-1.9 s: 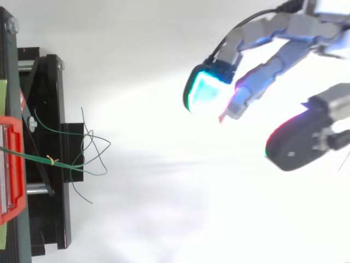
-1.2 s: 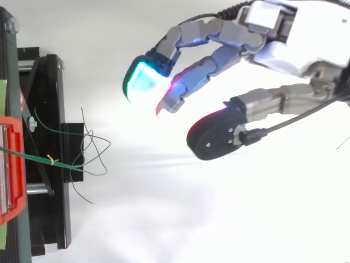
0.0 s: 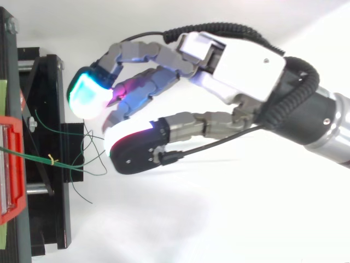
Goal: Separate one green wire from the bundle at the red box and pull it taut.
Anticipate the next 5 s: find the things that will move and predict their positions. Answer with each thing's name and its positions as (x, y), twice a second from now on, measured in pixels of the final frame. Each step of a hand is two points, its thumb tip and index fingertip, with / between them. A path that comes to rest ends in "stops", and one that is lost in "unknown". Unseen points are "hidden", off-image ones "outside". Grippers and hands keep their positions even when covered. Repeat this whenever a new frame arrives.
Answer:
green wire with yellow tie: (61, 155) (61, 155) (61, 155) (62, 157) (63, 166) (65, 178) (65, 181) (63, 182) (61, 193) (59, 191) (58, 191)
plain green wire: (70, 162) (70, 162) (70, 162) (71, 164) (72, 170) (73, 180) (73, 184) (72, 188) (69, 197) (66, 177) (67, 184)
plain green wire: (67, 161) (67, 161) (67, 161) (67, 163) (69, 170) (71, 180) (71, 185) (70, 190) (67, 198) (63, 196) (64, 195)
five-fingered robot hand: (106, 151)/(82, 116) (91, 170)/(67, 136) (83, 184)/(57, 151) (76, 199)/(49, 168) (71, 209)/(47, 183) (67, 215)/(48, 196) (59, 207)/(48, 193) (50, 196)/(48, 185) (56, 212)/(52, 195) (56, 186)/(43, 165) (55, 208)/(39, 184)

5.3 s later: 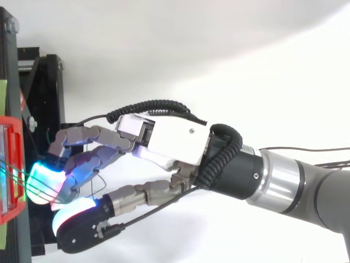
green wire with yellow tie: (58, 192) (60, 195) (61, 196) (64, 193) (68, 188) (70, 173) (70, 165) (70, 163) (70, 162) (70, 166) (70, 166)
plain green wire: (68, 192) (70, 197) (72, 199) (75, 195) (80, 188) (83, 175) (84, 165) (85, 159) (85, 158) (84, 164) (84, 164)
plain green wire: (65, 195) (68, 199) (70, 202) (73, 198) (78, 192) (82, 182) (83, 172) (84, 166) (84, 164) (83, 168) (83, 169)
five-fingered robot hand: (54, 228)/(38, 202) (40, 241)/(39, 218) (38, 243)/(42, 222) (41, 236)/(48, 220) (48, 225)/(60, 214) (41, 201)/(59, 201) (40, 182)/(60, 190) (41, 175)/(60, 185) (42, 181)/(59, 185) (46, 198)/(60, 189) (45, 195)/(60, 190)

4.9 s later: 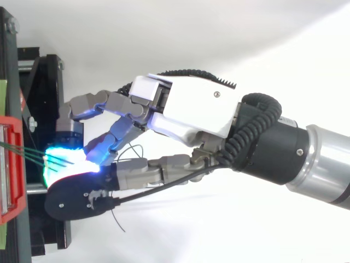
green wire with yellow tie: (70, 166) (70, 166) (70, 166) (70, 164) (72, 160) (73, 157) (73, 159) (73, 155) (73, 154) (69, 170) (59, 189)
plain green wire: (84, 164) (85, 165) (86, 165) (89, 162) (98, 155) (103, 154) stops
plain green wire: (83, 169) (84, 169) (85, 168) (88, 164) (97, 157) (101, 157) (101, 158) (101, 155) stops
five-fingered robot hand: (45, 195)/(60, 190) (45, 195)/(60, 190) (45, 195)/(61, 191) (49, 192)/(66, 188) (63, 191)/(80, 182) (90, 189)/(104, 179) (95, 197)/(106, 180) (85, 183)/(103, 177) (80, 178)/(99, 176) (85, 192)/(100, 179) (89, 197)/(100, 176)

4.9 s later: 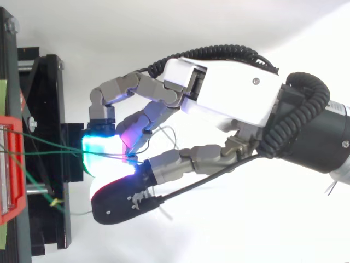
green wire with yellow tie: (59, 192) (57, 180) (58, 180) (57, 180) stops
plain green wire: (102, 153) (101, 149) (101, 149) (100, 149) (100, 148) (101, 147) (101, 147) (102, 148) (102, 151) (99, 155) (96, 160)
plain green wire: (102, 156) (101, 151) (101, 151) (101, 150) (101, 149) (101, 149) (101, 147) (101, 148) (102, 150) (101, 155) (99, 161)
five-fingered robot hand: (90, 198)/(100, 177) (86, 193)/(100, 173) (87, 189)/(100, 172) (83, 177)/(99, 172) (81, 174)/(99, 171) (85, 179)/(99, 171) (79, 168)/(99, 169) (81, 173)/(99, 168) (80, 163)/(99, 165) (82, 170)/(101, 167) (86, 180)/(103, 169)

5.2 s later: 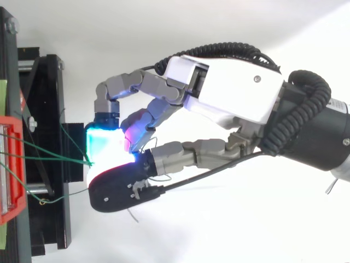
plain green wire: (95, 162) (96, 163) (96, 166) (101, 170) (104, 171) (104, 169) (104, 169) (105, 169) (106, 169) stops
plain green wire: (98, 163) (98, 164) (99, 166) (103, 175) stops
five-fingered robot hand: (87, 185)/(103, 170) (89, 187)/(104, 171) (85, 177)/(104, 172) (78, 171)/(100, 174) (81, 168)/(100, 175) (87, 182)/(103, 177) (87, 191)/(103, 180) (86, 190)/(102, 182) (86, 191)/(102, 182) (86, 192)/(101, 183) (87, 195)/(101, 184)

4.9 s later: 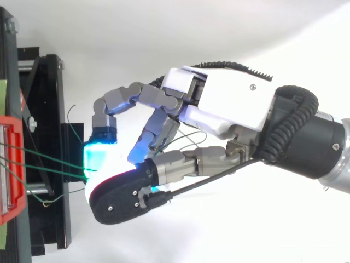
plain green wire: (107, 167) (107, 165) (107, 165) (106, 165) (107, 166) (110, 160) (110, 147) (109, 129) (107, 111) (105, 101) (102, 94)
plain green wire: (106, 176) (106, 174) (106, 174) (105, 173) (105, 176) (105, 183) (104, 174) (103, 156) (102, 137) (100, 126) (98, 117)
five-fingered robot hand: (86, 193)/(101, 184) (89, 202)/(101, 185) (86, 196)/(101, 185) (75, 184)/(96, 184) (82, 192)/(101, 186) (92, 204)/(104, 189) (90, 195)/(102, 179) (84, 172)/(97, 159) (78, 150)/(93, 140) (79, 137)/(90, 122) (82, 127)/(87, 105)

